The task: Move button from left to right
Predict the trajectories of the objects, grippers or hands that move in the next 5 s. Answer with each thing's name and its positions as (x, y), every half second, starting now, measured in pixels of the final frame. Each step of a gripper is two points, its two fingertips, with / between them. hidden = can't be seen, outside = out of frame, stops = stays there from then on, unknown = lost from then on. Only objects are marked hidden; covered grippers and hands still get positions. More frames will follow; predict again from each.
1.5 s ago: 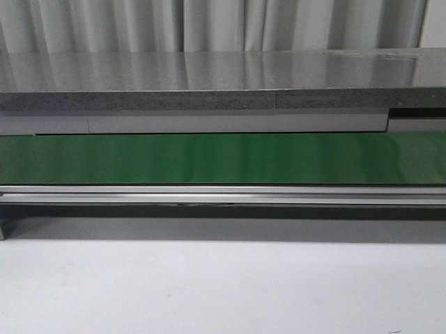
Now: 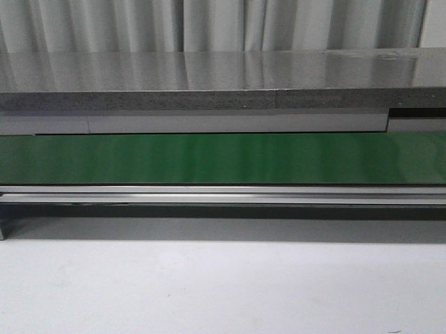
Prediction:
robot's left gripper: outside outside outside outside outside outside outside outside outside outside outside/(6, 183)

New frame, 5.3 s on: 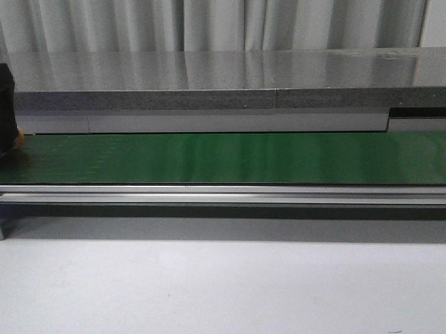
black push button with yellow cap: (7, 144) (23, 147) (47, 147) (71, 148) (98, 148) (126, 148) (155, 148) (182, 148) (208, 148) (239, 148) (270, 148)
robot's left gripper: outside/(18, 177) outside outside outside stops
robot's right gripper: outside outside outside outside outside outside outside outside outside outside (426, 51)/outside

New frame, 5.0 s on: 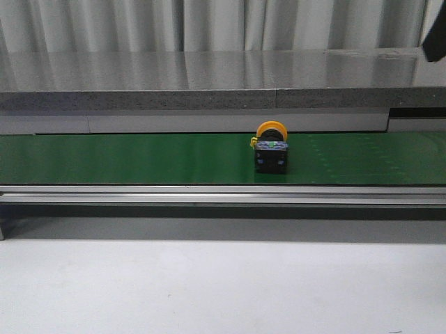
black push button with yellow cap: (270, 148) (299, 148) (328, 148) (366, 126) (418, 71) hidden hidden hidden hidden hidden hidden
robot's right gripper: (426, 51)/outside (317, 98)/(367, 102) (302, 138)/(350, 142) (310, 162)/(341, 164) (376, 81)/(410, 79) outside outside outside outside outside outside

